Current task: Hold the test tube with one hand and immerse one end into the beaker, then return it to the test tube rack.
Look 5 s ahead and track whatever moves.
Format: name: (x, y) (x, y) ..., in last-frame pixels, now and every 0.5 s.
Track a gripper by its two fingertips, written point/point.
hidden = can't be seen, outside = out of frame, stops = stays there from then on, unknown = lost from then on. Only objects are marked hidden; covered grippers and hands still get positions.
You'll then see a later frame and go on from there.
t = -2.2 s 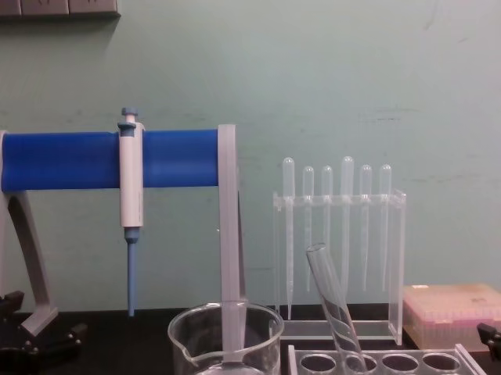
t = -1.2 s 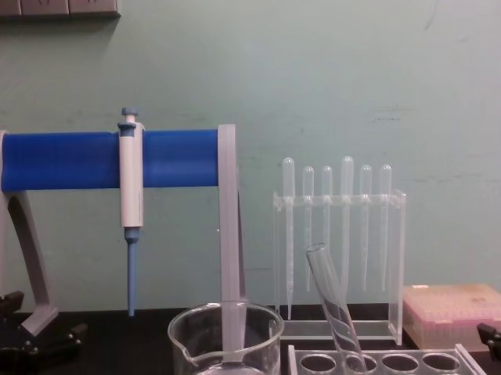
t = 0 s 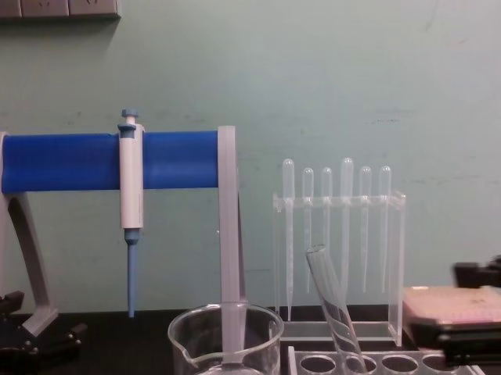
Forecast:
glass test tube: (347, 338) (347, 338) (347, 338) (347, 338) (356, 290) (366, 242) (369, 223) stops
right gripper: (412, 331)/(457, 275) (325, 329)/(369, 275) (294, 323)/(333, 279) (301, 311)/(326, 287) (321, 248)/(343, 232) (341, 185)/(361, 177) (349, 160)/(368, 156) stops

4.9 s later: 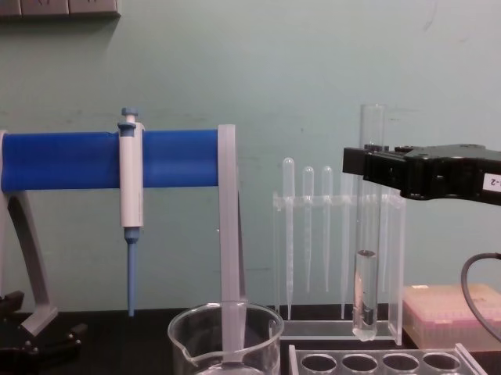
glass test tube: (369, 223) (369, 223) (369, 223) (358, 215) (302, 179) (240, 222) (227, 289) (230, 311) (231, 312) stops
right gripper: (348, 160)/(367, 156) (348, 160)/(367, 156) (348, 160)/(367, 156) (337, 153)/(357, 149) (284, 117)/(305, 115) (218, 163)/(240, 159) (202, 238)/(223, 230) (206, 262)/(226, 253) (207, 264)/(227, 255) stops

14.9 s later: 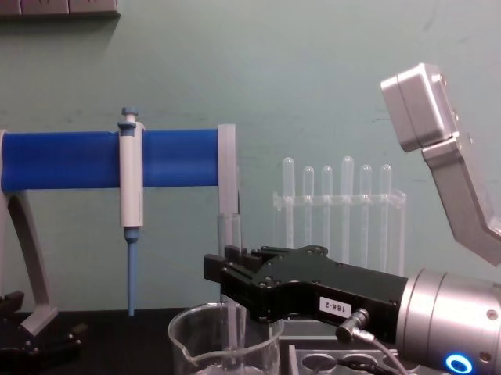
glass test tube: (232, 315) (232, 315) (232, 315) (236, 288) (248, 222) (259, 155) (294, 147) (364, 228) (363, 261) (361, 294) (360, 327)
right gripper: (208, 267)/(228, 257) (208, 267)/(228, 257) (208, 267)/(228, 257) (213, 238)/(233, 229) (225, 166)/(246, 160) (237, 94)/(258, 90) (272, 84)/(293, 80) (341, 166)/(360, 160) (338, 204)/(357, 196) (335, 242)/(354, 232) (332, 280)/(351, 268)

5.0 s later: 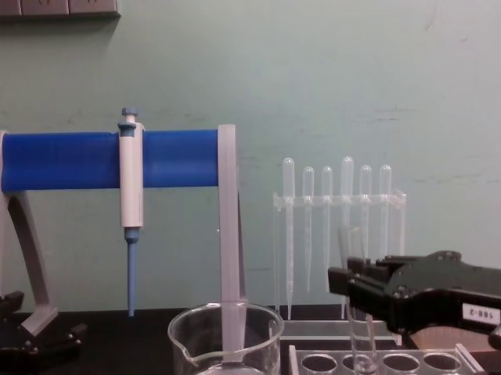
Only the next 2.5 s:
glass test tube: (360, 327) (352, 334) (348, 337) stops
right gripper: (332, 280)/(351, 268) (344, 300)/(378, 276) (426, 316)/(456, 281) outside outside outside

